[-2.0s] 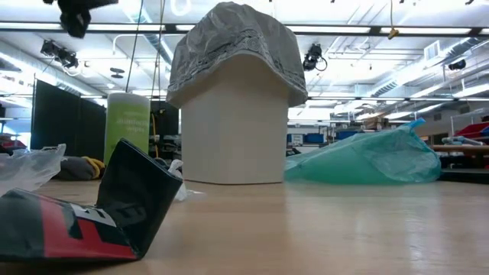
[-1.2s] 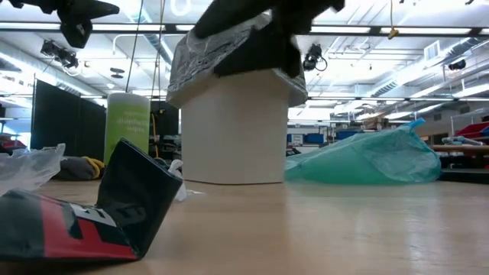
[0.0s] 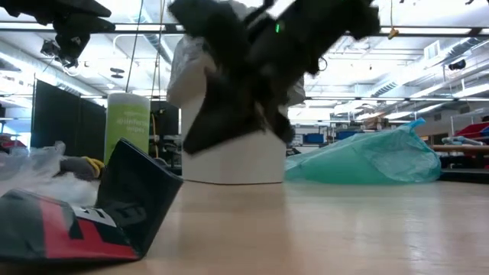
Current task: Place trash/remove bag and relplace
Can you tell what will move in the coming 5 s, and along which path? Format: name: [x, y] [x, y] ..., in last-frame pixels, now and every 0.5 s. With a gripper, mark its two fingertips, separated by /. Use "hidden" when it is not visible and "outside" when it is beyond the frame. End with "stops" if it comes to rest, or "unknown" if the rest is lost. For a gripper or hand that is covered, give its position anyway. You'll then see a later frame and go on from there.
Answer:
crumpled white tissue: [67, 191] [71, 188] [74, 186] [74, 186] [70, 186] [77, 184] [110, 161] hidden hidden hidden hidden
black and red wrapper: [90, 212] [90, 212] [90, 212] [90, 212] [90, 212] [88, 213] [76, 215] stops
robot's left gripper: [115, 27]/[110, 14] [114, 29]/[110, 16] [114, 32]/[110, 20] [116, 26]/[112, 13] [114, 35]/[109, 23] [112, 44]/[108, 33] [113, 51]/[110, 40] [117, 39]/[113, 27] [119, 34]/[115, 21] [119, 31]/[115, 18] [118, 35]/[115, 22]
robot's right gripper: [185, 151]/[185, 151] [149, 52]/[162, 78] [134, 22]/[157, 71] outside [47, 90]/[89, 119] [66, 204]/[110, 206] [121, 195]/[121, 196] [106, 1]/[106, 1] outside [241, 23]/[244, 26] outside

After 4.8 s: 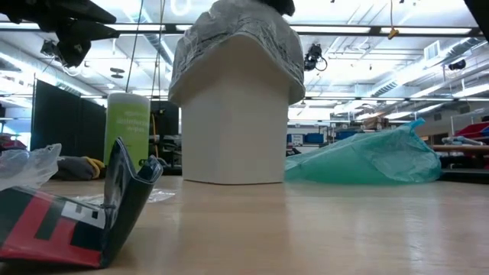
black and red wrapper: [73, 216] [73, 216] [73, 216] [73, 216] [73, 216] [72, 217] [67, 218] [63, 220] hidden hidden hidden
robot's left gripper: [119, 33]/[115, 20] [118, 35]/[115, 22] [118, 35]/[115, 23] [116, 35]/[112, 21] [114, 41]/[110, 28] [115, 42]/[110, 30] [115, 42]/[110, 30] [115, 42]/[110, 30] [115, 40]/[111, 27] outside outside
robot's right gripper: [248, 16]/[256, 29] outside outside outside/[209, 40] [143, 93]/[185, 144] [103, 122]/[160, 174] [114, 134]/[157, 169] [120, 170]/[154, 193] [100, 219]/[100, 220] [188, 24]/[189, 24] outside

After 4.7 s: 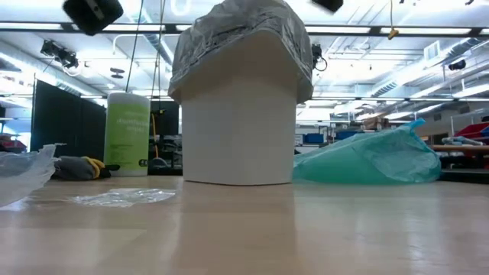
black and red wrapper: hidden hidden hidden hidden hidden [294, 188] [300, 188] [301, 188] [303, 188] [303, 188] [310, 185]
crumpled clear plastic bag: [20, 175] [20, 175] [20, 175] [32, 172] [90, 173] [164, 178] stops
flat clear plastic film: [125, 197] [125, 197] [125, 197] [125, 197] [130, 196] [141, 192] stops
robot's left gripper: outside outside outside outside outside [313, 61]/[313, 60] [204, 10]/[202, 3] [144, 1]/outside [133, 6]/[132, 4] [128, 18]/[127, 16] [123, 40]/[121, 38]
robot's right gripper: outside outside outside outside outside outside/[354, 1] outside/[346, 31] [258, 36]/[274, 64] [233, 5]/[236, 30] [276, 17]/[244, 36] [302, 159]/[248, 156]

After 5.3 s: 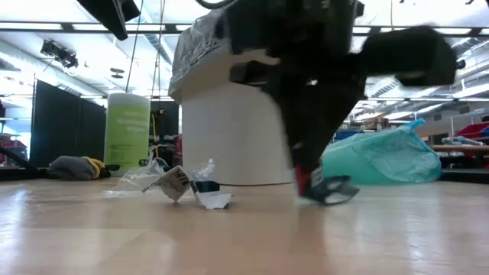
printed white paper label: [190, 188] [190, 188] [190, 188] [190, 188] [190, 188] [190, 188] [190, 188] [191, 188] [196, 190] [207, 195] [207, 195]
flat clear plastic film: [141, 192] [141, 192] [141, 192] [141, 192] [141, 192] [141, 192] [142, 192] [150, 191] [151, 190] [134, 194] [134, 194]
robot's left gripper: [124, 39]/[123, 38] [128, 9]/[126, 7] outside outside [158, 40]/[154, 32] [151, 127]/[149, 122] [159, 167]/[156, 163] [162, 204]/[156, 200] [161, 210]/[161, 210] [194, 97]/[194, 97] [159, 149]/[151, 144]
robot's right gripper: [304, 172]/[296, 169] outside outside outside outside outside outside outside outside outside outside

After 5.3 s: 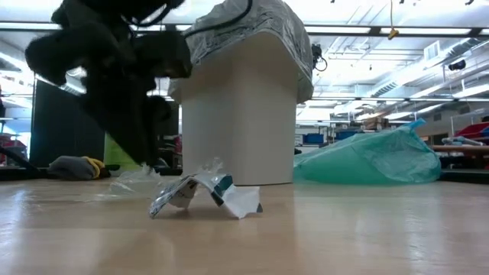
crumpled clear plastic bag: [162, 180] [155, 168] [166, 67] hidden hidden hidden hidden hidden hidden hidden hidden
flat clear plastic film: [134, 194] [134, 185] [162, 95] hidden hidden hidden hidden hidden hidden hidden hidden
robot's left gripper: [156, 167]/[144, 163] [137, 207]/[125, 211] [175, 116]/[175, 116] outside [232, 5]/[232, 4] [230, 24]/[229, 18] outside outside outside outside outside
robot's right gripper: outside outside outside outside outside outside outside outside [179, 114]/[202, 124] [173, 182]/[199, 179] [188, 216]/[203, 213]

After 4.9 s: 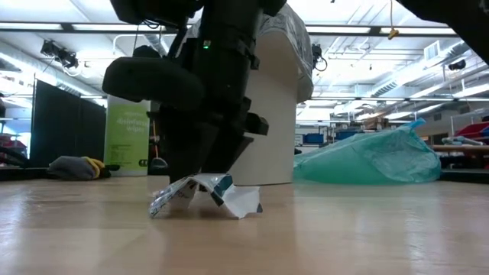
printed white paper label: [207, 195] [188, 212] [168, 231] [167, 232] [167, 232] [167, 232] [167, 232] [167, 232] [168, 231] [157, 191] [204, 80]
robot's left gripper: outside outside outside outside outside outside [151, 52]/[136, 24] [149, 111]/[126, 49] [131, 190]/[101, 151] outside [175, 118]/[174, 118]
robot's right gripper: [184, 215]/[207, 209] [128, 93]/[129, 93] outside [252, 1]/[255, 5] outside/[263, 6] outside outside outside outside outside outside

